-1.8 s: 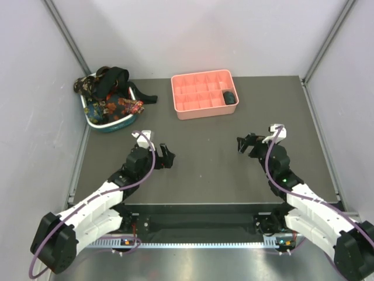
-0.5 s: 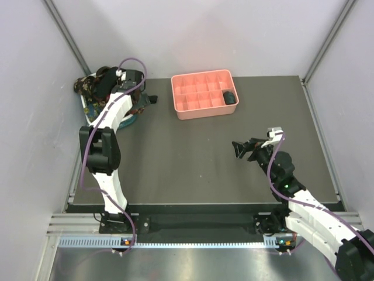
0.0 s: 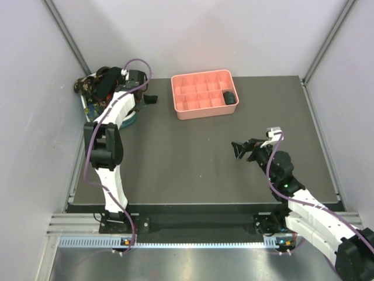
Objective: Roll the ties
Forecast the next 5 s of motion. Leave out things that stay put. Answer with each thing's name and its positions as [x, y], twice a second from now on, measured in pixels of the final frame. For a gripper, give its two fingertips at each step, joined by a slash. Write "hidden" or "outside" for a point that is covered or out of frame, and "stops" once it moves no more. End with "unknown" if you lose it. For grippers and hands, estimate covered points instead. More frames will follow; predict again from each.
red multicolour plaid tie: [132, 104] [129, 102] [125, 91] [156, 107] [188, 124] [217, 137] [233, 140] [233, 140] [233, 140] [229, 136] [216, 132]
robot's left gripper: [134, 109]/[135, 108] [125, 99]/[127, 99] [112, 63]/[113, 62] [135, 52]/[137, 51] [162, 99]/[163, 99] [224, 121]/[230, 122] [193, 131]/[213, 135] [170, 162]/[187, 159] [180, 158]/[192, 153] [187, 152]/[187, 152] [185, 100]/[185, 100]
robot's right gripper: [233, 141]/[251, 139] [233, 142]/[250, 139] [232, 142]/[250, 139] [232, 142]/[250, 139] [231, 143]/[249, 139] [239, 139]/[257, 137] [248, 140]/[268, 143] [248, 139]/[268, 142] [249, 138]/[269, 142] [248, 139]/[268, 143] [223, 137]/[240, 130]

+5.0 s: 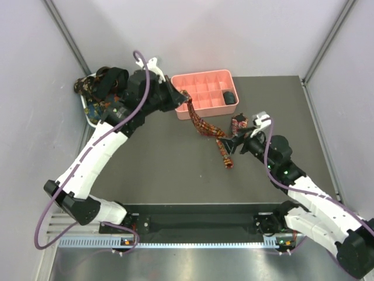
red multicolour plaid tie: [215, 132] [202, 135] [196, 132] [175, 123] [173, 124] [170, 125] [168, 126] [166, 126] [165, 126] [174, 125] [183, 123]
robot's left gripper: [185, 98]/[185, 98] [184, 96]/[184, 96] [177, 86]/[177, 86] [168, 67]/[168, 67] [165, 63]/[165, 63] [160, 65]/[160, 65] [155, 65]/[155, 65] [153, 68]/[153, 68] [149, 69]/[149, 69] [144, 70]/[144, 70] [145, 74]/[145, 74]
robot's right gripper: [220, 138]/[237, 129] [187, 132]/[203, 116] [177, 125]/[192, 112] [163, 138]/[178, 124] [169, 149]/[184, 133] [185, 153]/[202, 144] [188, 157]/[201, 163] [183, 150]/[188, 165] [180, 146]/[179, 161] [192, 137]/[191, 147] [205, 131]/[205, 132]

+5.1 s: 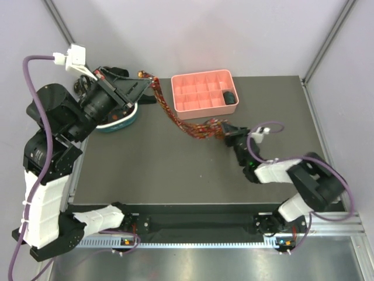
red multicolour plaid tie: [185, 123] [226, 132] [218, 157] [214, 154] [212, 153] [216, 151] [227, 145] stops
robot's left gripper: [149, 79]/[149, 79] [179, 122]/[179, 122] [169, 164]/[169, 164] [157, 163]/[157, 163] [148, 163]/[148, 163] [140, 169]/[152, 161] [150, 172]/[163, 166] [159, 163]/[171, 159] [159, 171]/[171, 169] [162, 175]/[169, 174] [163, 176]/[163, 176]
robot's right gripper: [222, 122]/[222, 122] [273, 86]/[273, 86] [251, 129]/[258, 133] [254, 129]/[265, 140] [261, 125]/[269, 136] [268, 130]/[269, 131] [278, 115]/[279, 117] [279, 114]/[281, 116] stops

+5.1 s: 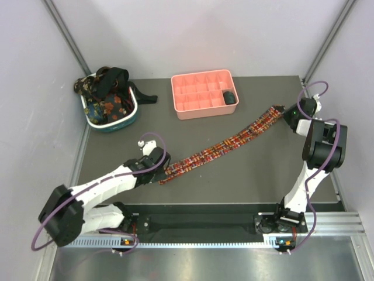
red multicolour plaid tie: [227, 145] [225, 148] [224, 148] [222, 148] [226, 143] [233, 135] [235, 132] stops
robot's left gripper: [161, 176]/[161, 176] [156, 185]/[156, 185] [154, 185]/[154, 185] [155, 185]/[155, 184] [157, 180]/[157, 180] [169, 163]/[169, 163] [163, 166]/[175, 160] [152, 166]/[166, 158] [160, 155]/[170, 151] [167, 151]/[174, 148] [173, 155]/[178, 153]
robot's right gripper: [282, 113]/[284, 115] [280, 111]/[283, 116] [283, 113]/[286, 118] [280, 111]/[281, 112] [283, 109]/[284, 109] [296, 99]/[296, 99] [295, 89]/[302, 101] [270, 97]/[280, 105] [214, 138]/[219, 138] [198, 158]/[198, 158] [194, 162]/[194, 162]

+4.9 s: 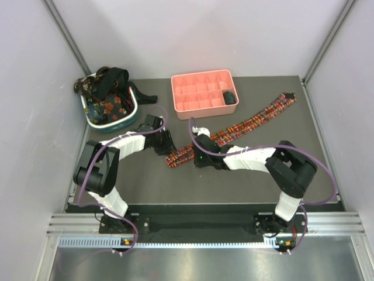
robot's left gripper: [171, 153]/[177, 151] [178, 155]/[178, 155] [177, 156]/[177, 156] [175, 165]/[175, 165] [158, 159]/[171, 156] [128, 148]/[137, 139] [124, 144]/[132, 135] [125, 143]/[133, 135] [138, 148]/[148, 140] [144, 157]/[155, 151] [155, 157]/[167, 158]
robot's right gripper: [195, 162]/[195, 162] [193, 163]/[193, 163] [193, 163]/[193, 163] [192, 162]/[192, 162] [190, 166]/[194, 164] [172, 172]/[183, 164] [162, 172]/[172, 163] [169, 172]/[170, 171] [172, 176]/[172, 175] [170, 173]/[170, 173] [172, 164]/[172, 164]

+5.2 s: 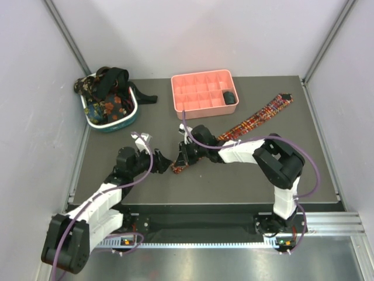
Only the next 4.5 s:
robot's left gripper: [162, 158]/[172, 161] [166, 159]/[177, 163] [174, 150]/[185, 157] [172, 163]/[181, 172] [171, 162]/[180, 173] [175, 162]/[182, 171] stops
robot's right gripper: [175, 166]/[175, 165] [180, 165]/[180, 165] [180, 165]/[181, 164] [181, 164]/[182, 163] [181, 164]/[182, 164] [181, 164]/[182, 163] [180, 163]/[181, 163] [179, 163]/[182, 162] [182, 163]/[183, 163] [182, 164]/[183, 164]

